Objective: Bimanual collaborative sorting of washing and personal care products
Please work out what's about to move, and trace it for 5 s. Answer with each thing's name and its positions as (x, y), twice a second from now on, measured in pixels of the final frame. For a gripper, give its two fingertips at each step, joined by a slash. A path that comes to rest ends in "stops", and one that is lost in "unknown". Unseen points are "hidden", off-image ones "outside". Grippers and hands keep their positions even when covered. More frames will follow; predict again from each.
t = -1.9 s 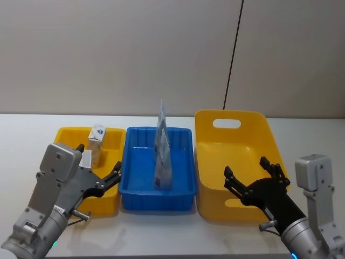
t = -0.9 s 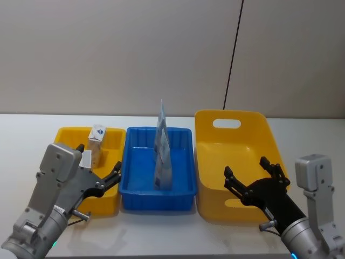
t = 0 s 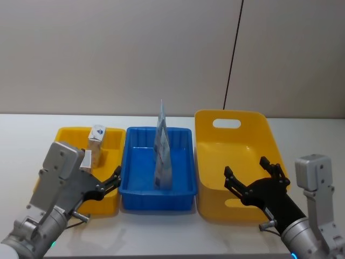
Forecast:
robot's left gripper: (84, 152)/(118, 170) (83, 166)/(115, 183) (81, 171)/(112, 187) (80, 169)/(111, 183) (79, 167)/(111, 177) (77, 166)/(108, 174) (74, 161)/(106, 169) (75, 163)/(107, 170) (72, 161)/(104, 167) (69, 158)/(101, 165) (69, 160)/(101, 166)

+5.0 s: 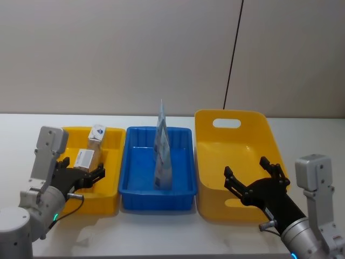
white carton with red pattern: (84, 170) (84, 170) (83, 171) (82, 171) (80, 165) (78, 152) (81, 144) (88, 148) (100, 157) (125, 166) (136, 174)
robot's left gripper: (69, 160)/(101, 166) (68, 164)/(100, 170) (67, 164)/(96, 170) (74, 164)/(89, 167) (74, 158)/(86, 161) (72, 142)/(84, 147) (76, 132)/(87, 140) (83, 134)/(92, 145) (98, 143)/(104, 156) (125, 152)/(129, 166) (141, 159)/(145, 173)

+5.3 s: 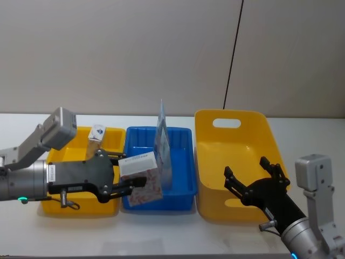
white carton with red pattern: (141, 179) (140, 187) (139, 192) (139, 195) stops
robot's left gripper: (142, 165)/(145, 179) (142, 173)/(144, 189) (141, 178)/(143, 194) (142, 181)/(143, 198) stops
robot's right gripper: (226, 169)/(261, 158) (226, 169)/(261, 158) (226, 169)/(261, 158) (226, 168)/(261, 158) (220, 154)/(254, 142) (206, 148)/(236, 132) (192, 158)/(216, 135) (185, 184)/(201, 152) (185, 207)/(193, 169) (177, 212)/(183, 173) (163, 221)/(167, 179)

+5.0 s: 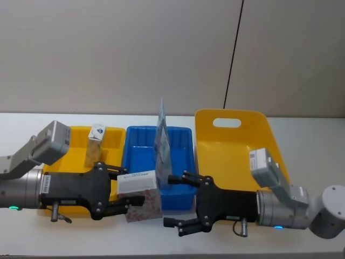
white carton with red pattern: (140, 196) (140, 196) (139, 196) (138, 194) (141, 190) (157, 190) (182, 186) (203, 168) (225, 149) (239, 131) (244, 119)
robot's left gripper: (142, 182)/(143, 199) (142, 182)/(143, 199) (142, 182)/(143, 199) (142, 182)/(143, 198) (143, 175)/(145, 206) (142, 171)/(144, 212) stops
robot's right gripper: (163, 221)/(167, 179) (147, 222)/(153, 180) (135, 219)/(141, 180) (128, 210)/(131, 188) (131, 204)/(133, 188) (145, 205)/(147, 189) (171, 207)/(173, 191) (194, 185)/(199, 171) (212, 160)/(219, 149) (227, 140)/(235, 132) (232, 128)/(242, 122)

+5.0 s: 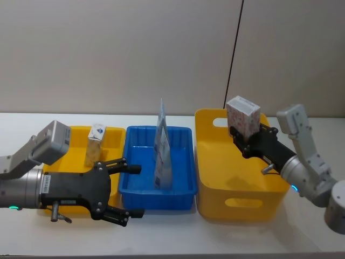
white carton with red pattern: (244, 119) (240, 111) (236, 104) (230, 103) (224, 108) (216, 127) (211, 147) stops
robot's right gripper: (232, 128)/(242, 122) (226, 117)/(237, 113) (224, 109)/(236, 106) (223, 110)/(234, 107) (215, 116)/(226, 113) (207, 117)/(227, 112) (201, 109)/(231, 102) (200, 102)/(231, 95) (199, 114)/(231, 105) (196, 128)/(228, 116) (192, 145)/(224, 132)

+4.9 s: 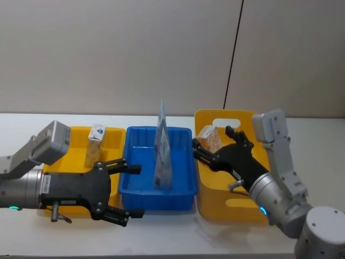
pale blue refill pouch: (163, 162) (163, 162) (163, 162) (163, 162) (163, 162) (163, 162) (162, 161) (160, 160) (169, 150) (186, 134) (203, 118)
robot's right gripper: (193, 142)/(225, 129) (184, 159)/(215, 144) (170, 165)/(201, 149) (158, 164)/(189, 148) (153, 159)/(183, 145) (143, 154)/(172, 141) (145, 146)/(162, 139) (152, 139)/(156, 138) (159, 127)/(160, 127) (171, 101)/(172, 101) (203, 82)/(204, 82)

